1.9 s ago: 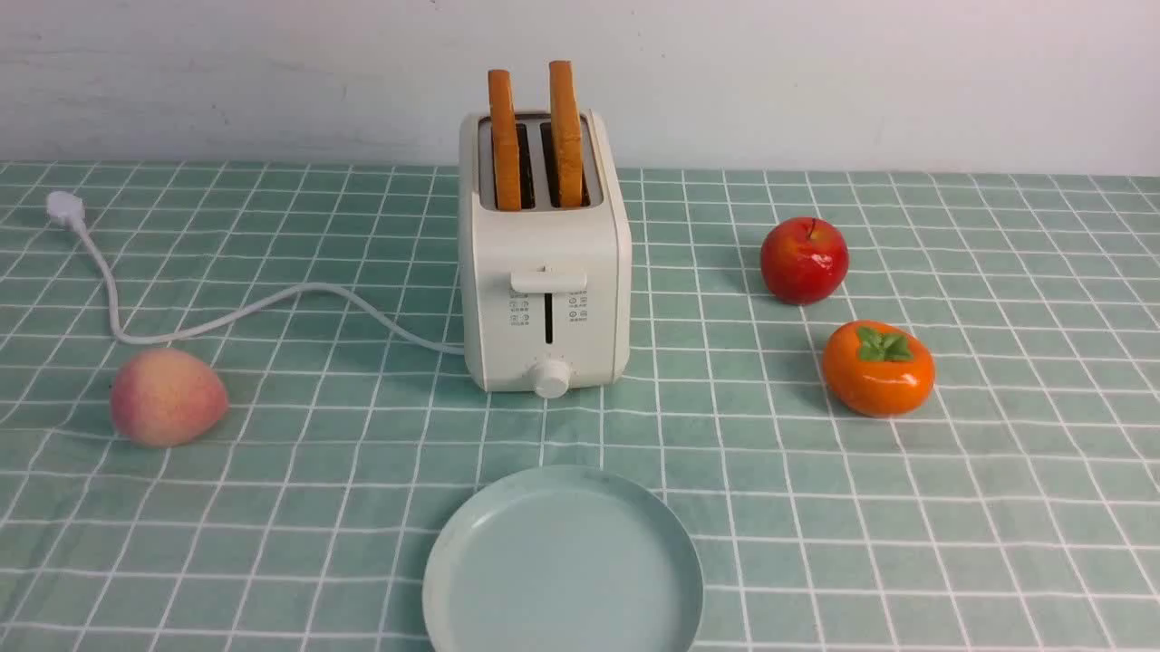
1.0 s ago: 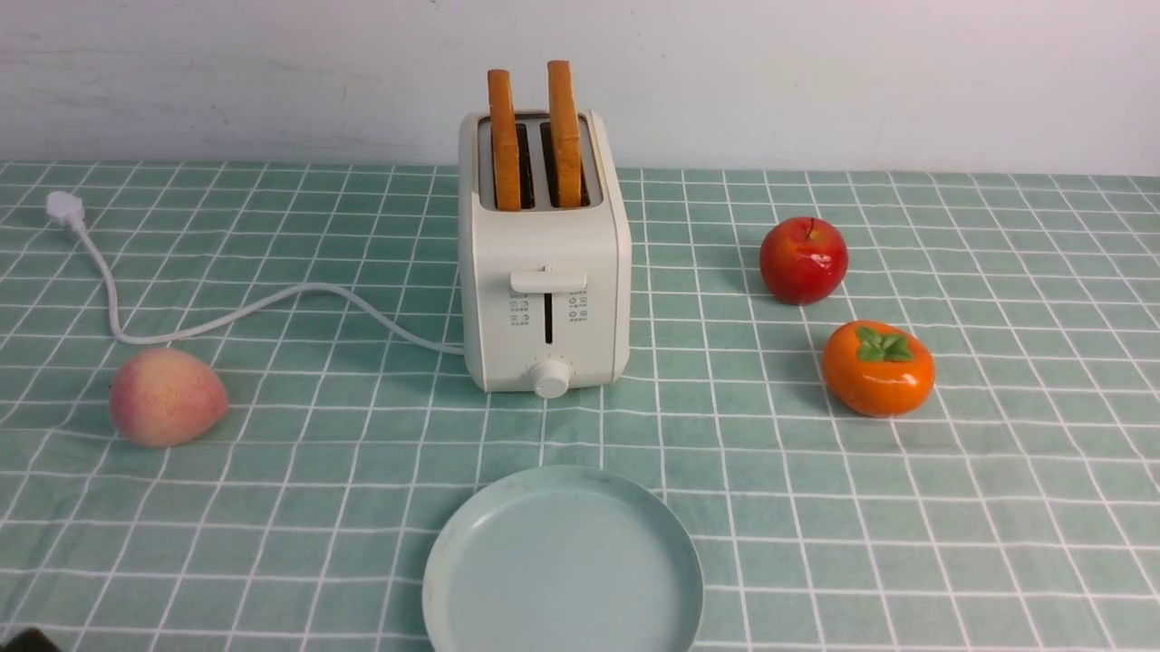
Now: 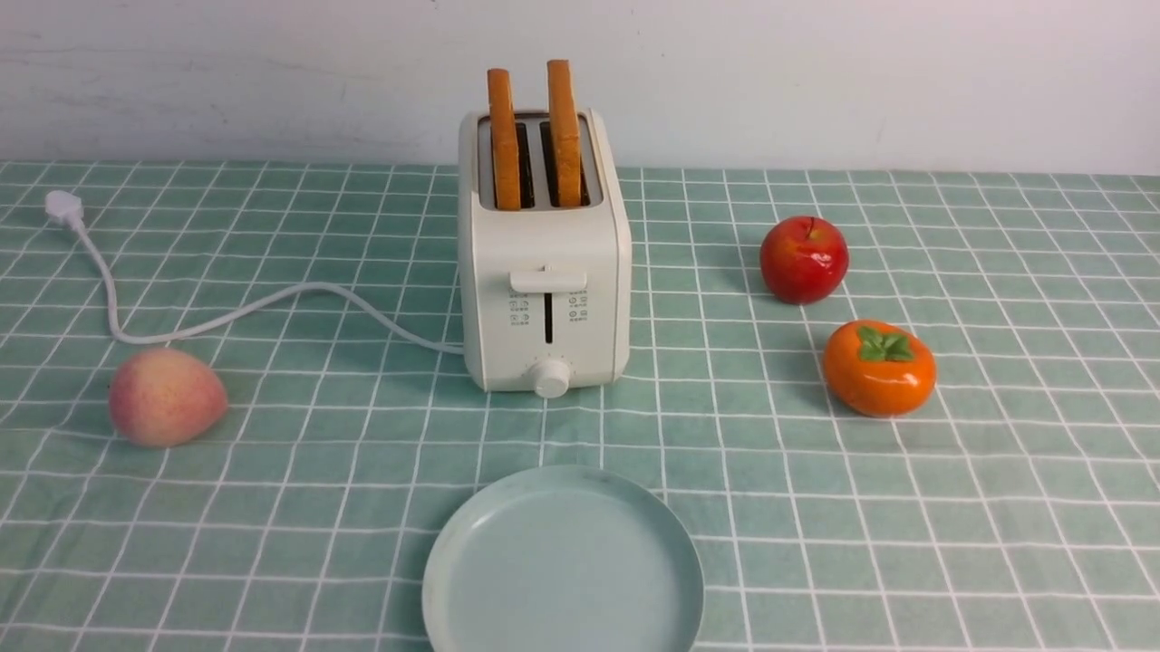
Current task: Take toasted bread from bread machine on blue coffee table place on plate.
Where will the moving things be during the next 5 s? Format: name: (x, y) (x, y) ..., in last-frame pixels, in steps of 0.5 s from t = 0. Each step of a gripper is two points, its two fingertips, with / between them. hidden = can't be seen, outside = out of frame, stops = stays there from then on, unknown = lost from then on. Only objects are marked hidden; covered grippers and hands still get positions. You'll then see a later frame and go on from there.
toasted bread slice: (504, 145) (504, 145) (504, 145) (504, 145) (497, 143) (436, 102) (503, 349) (572, 545) (564, 563) (555, 574) (555, 574)
robot's left gripper: outside outside (313, 234)/(313, 234) (462, 92)/(509, 91) (480, 140)/(522, 141) outside (459, 396)/(470, 395) (524, 502)/(542, 497) (410, 521)/(449, 519) (283, 470)/(283, 470) (91, 620)/(91, 620)
robot's right gripper: outside outside outside outside outside outside outside outside outside (1068, 172)/(1077, 176) (698, 66)/(724, 68)

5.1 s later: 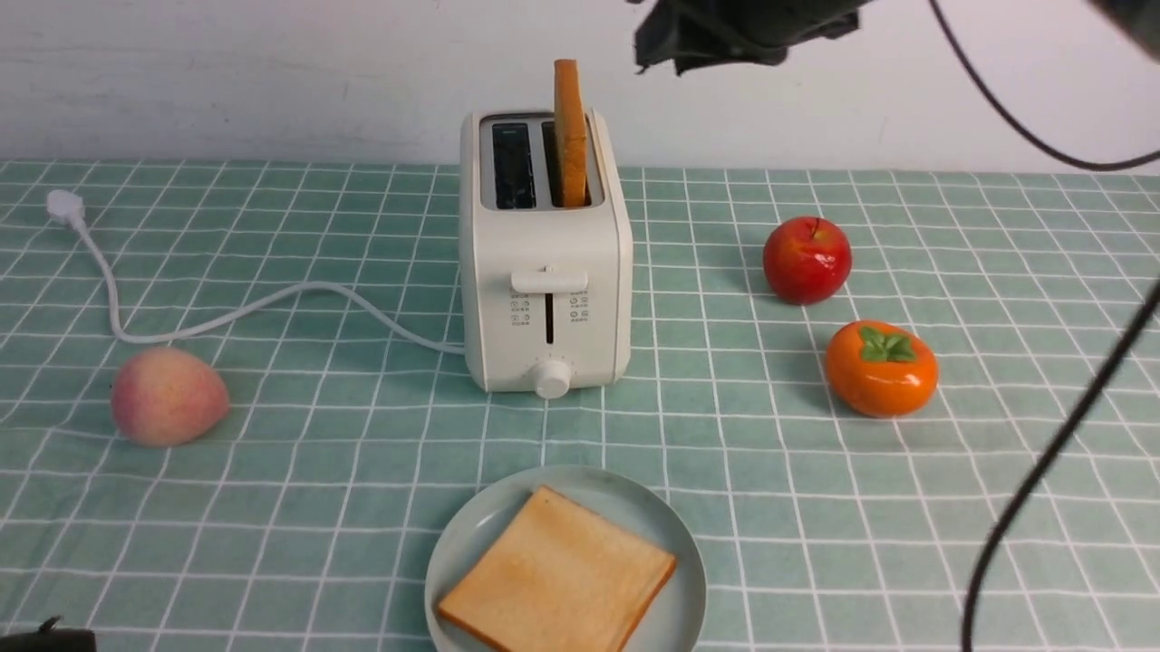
toasted bread slice: (567, 139) (567, 139) (580, 58) (759, 6) (615, 369) (552, 539) (569, 552) stops
robot's left gripper: (79, 648)/(79, 648) (9, 635)/(9, 635) (3, 637)/(3, 637) (4, 648)/(4, 648) outside outside outside outside (25, 584)/(25, 584) (24, 570)/(24, 570) (37, 580)/(37, 580)
robot's right gripper: (646, 49)/(681, 53) (546, 117)/(615, 124) (575, 110)/(588, 110) outside (643, 386)/(657, 386) (563, 496)/(579, 498) (640, 406)/(702, 402) (1114, 172)/(1115, 172) outside outside outside

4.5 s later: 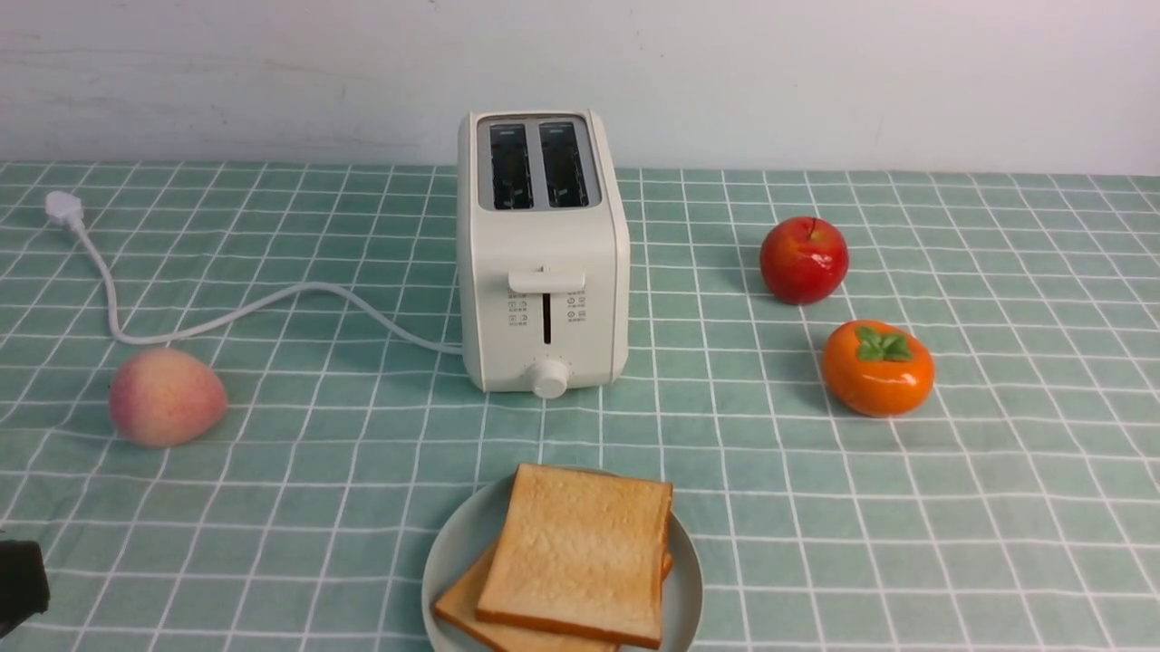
robot's left gripper: (24, 570)/(24, 570) (37, 580)/(37, 580) outside outside stops

